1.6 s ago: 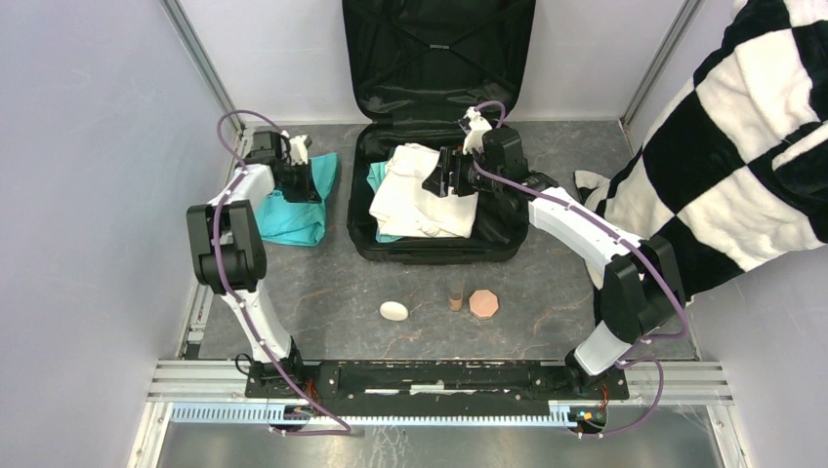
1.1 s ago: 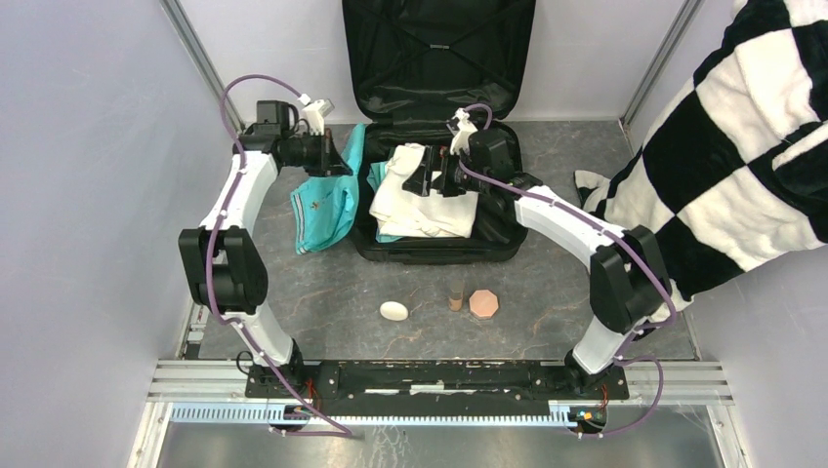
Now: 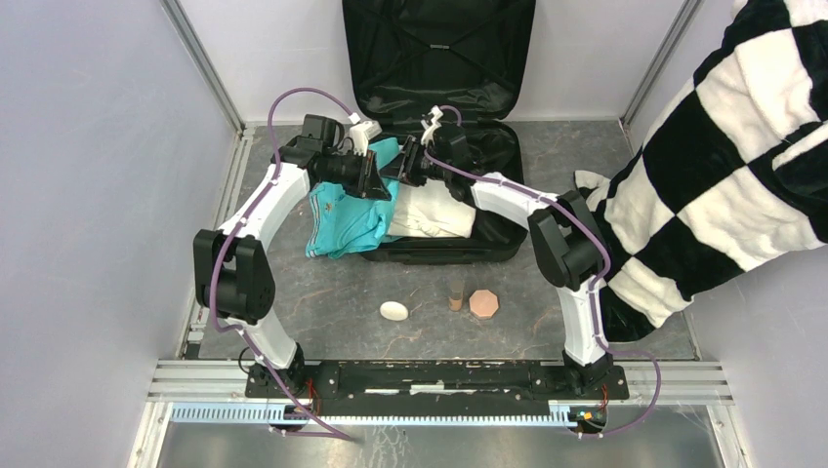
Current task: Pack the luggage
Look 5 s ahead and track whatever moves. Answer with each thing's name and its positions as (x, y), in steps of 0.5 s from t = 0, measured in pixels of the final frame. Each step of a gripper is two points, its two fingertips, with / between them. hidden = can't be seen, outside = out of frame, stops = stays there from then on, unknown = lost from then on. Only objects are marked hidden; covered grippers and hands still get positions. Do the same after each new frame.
teal garment: (353, 207) (390, 193) (421, 183) stops
robot's left gripper: (389, 197)/(392, 198) (360, 170)/(380, 178) (377, 186)/(397, 196) (399, 185)/(418, 197) (401, 185)/(421, 198) (393, 188)/(415, 203) (389, 185)/(411, 200) (385, 190)/(407, 204) (317, 140)/(356, 156) (293, 178)/(330, 189) (295, 191)/(331, 202)
robot's right gripper: (381, 172)/(386, 174) (419, 156)/(420, 157) (457, 160)/(458, 160) (460, 163)/(478, 166) (462, 165)/(475, 165) (447, 204)/(460, 206) (445, 141)/(458, 145) (437, 147)/(455, 153) (436, 210)/(469, 195) (456, 297)/(487, 277) (451, 295)/(471, 282)

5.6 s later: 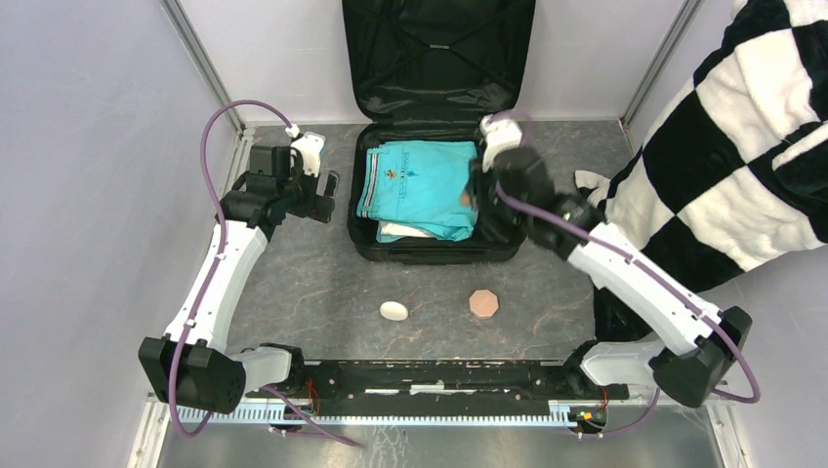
tan cosmetic bottle: (467, 193) (481, 183) (495, 172) (490, 174) (489, 173) (489, 173) (489, 173) (489, 173) hidden hidden hidden
pink octagonal compact: (483, 304) (483, 304) (483, 304) (483, 304) (483, 304) (483, 304) (483, 303) (483, 303) (489, 213) (490, 220) (490, 221)
robot's left gripper: (296, 194)/(332, 205) (296, 196)/(332, 207) (298, 197)/(333, 210) (299, 200)/(334, 213) (301, 200)/(335, 213) (302, 201)/(336, 215) (302, 203)/(336, 217) stops
robot's right gripper: (468, 188)/(481, 184) (495, 181)/(507, 178) (492, 167)/(505, 166) (481, 172)/(507, 171) (483, 173)/(521, 168) (479, 307)/(511, 291) (470, 313)/(500, 297) (477, 303)/(498, 292) (480, 198)/(506, 190) (486, 216)/(509, 210) (480, 218)/(514, 210)

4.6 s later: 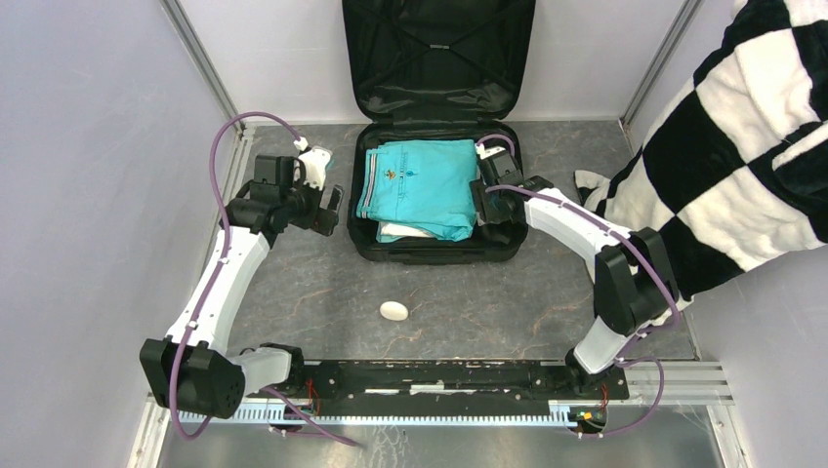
white oval case: (393, 310) (393, 310) (393, 310) hidden hidden (405, 256) (506, 203) (494, 197) (489, 199) stops
robot's right gripper: (487, 216)/(509, 210) (480, 217)/(514, 209) (432, 265)/(460, 239) (403, 330)/(418, 295) (389, 318)/(395, 300) (407, 246)/(409, 244) (507, 192)/(511, 192) (492, 186)/(510, 184) (496, 168)/(527, 165) (527, 90)/(555, 95) (518, 72)/(535, 75)

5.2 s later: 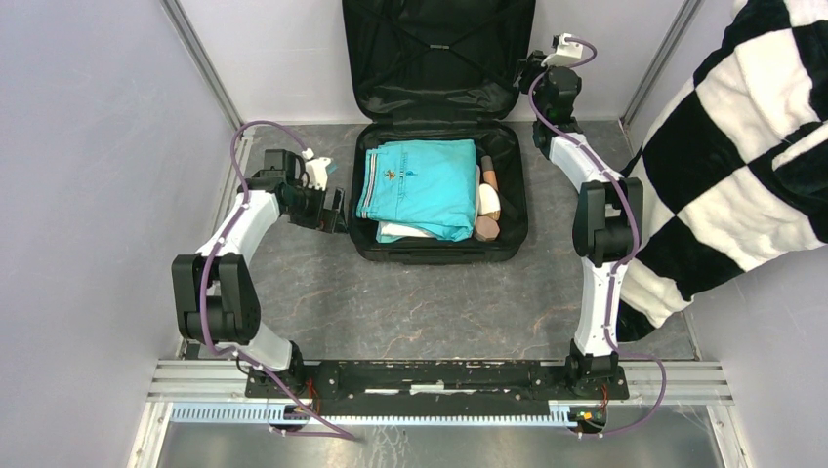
black hard-shell suitcase: (439, 132) (439, 132) (439, 132) (440, 136) (443, 171) (435, 178) (421, 179) (402, 178) (393, 177) stops
robot's left gripper: (319, 224)/(346, 230) (319, 225)/(347, 231) (319, 221)/(346, 228) (316, 220)/(344, 226) (298, 214)/(329, 218) (299, 220)/(330, 224) (297, 220)/(328, 224) (248, 189)/(283, 187) (259, 236)/(292, 230) (268, 243)/(299, 238) (277, 233)/(306, 228)
robot's right gripper: (521, 61)/(534, 63) (519, 43)/(535, 44) (527, 45)/(527, 45) (529, 72)/(529, 72) (534, 155)/(540, 156) (546, 200)/(558, 205) (520, 198)/(524, 199) (453, 265)/(456, 265) (517, 178)/(521, 180) (494, 144)/(497, 147) (476, 152)/(477, 153)

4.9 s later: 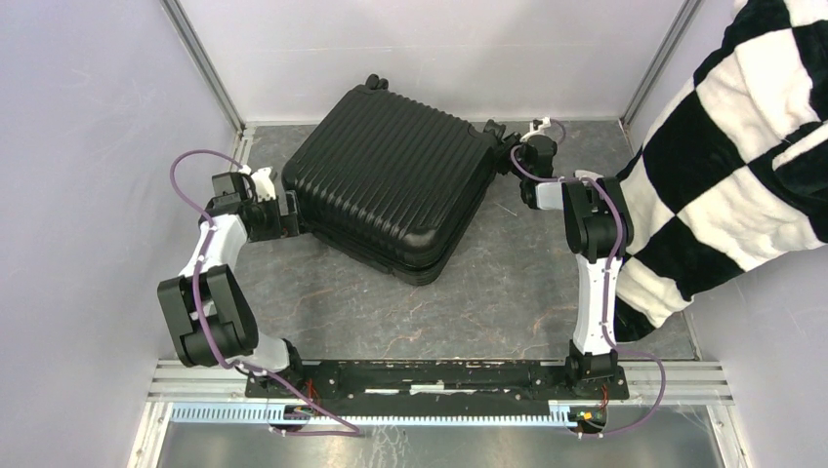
black hard-shell suitcase: (391, 180) (364, 172) (361, 169) (360, 170) (354, 174) (356, 183) stops
robot's left gripper: (277, 234)/(307, 229) (251, 193)/(281, 184) (250, 193)/(280, 182) (245, 199)/(276, 188) (257, 178)/(288, 172) (256, 187)/(286, 181) (246, 207)/(276, 198) (247, 221)/(275, 211) (247, 224)/(275, 217) (280, 177)/(307, 202) (419, 189)/(417, 230)
robot's right gripper: (476, 149)/(477, 150) (445, 222)/(446, 223) (484, 208)/(484, 208) (457, 155)/(458, 156) (428, 197)/(428, 197) (455, 223)/(463, 220) (445, 235)/(459, 226) (432, 227)/(441, 214) (434, 225)/(434, 225) (438, 237)/(438, 237) (443, 236)/(452, 223)

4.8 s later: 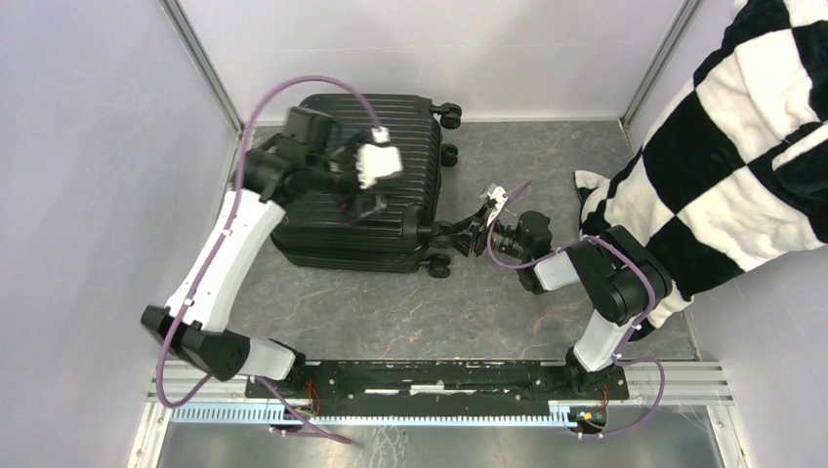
robot's left gripper: (372, 171)/(380, 212) (441, 198)/(435, 237) (436, 218)/(426, 254) (445, 220)/(436, 255) (442, 218)/(441, 237) (442, 215)/(441, 234) (441, 212)/(440, 230) (442, 210)/(441, 229) (442, 209)/(442, 227) (442, 208)/(443, 226) (446, 201)/(449, 219)
robot's right gripper: (441, 236)/(447, 228) (443, 239)/(455, 220) (444, 240)/(456, 221) (443, 241)/(454, 221) (434, 227)/(443, 209) (433, 232)/(436, 224) (433, 226)/(435, 219) (435, 229)/(435, 229) (442, 237)/(442, 237) (438, 257)/(438, 257) (438, 270)/(441, 266)

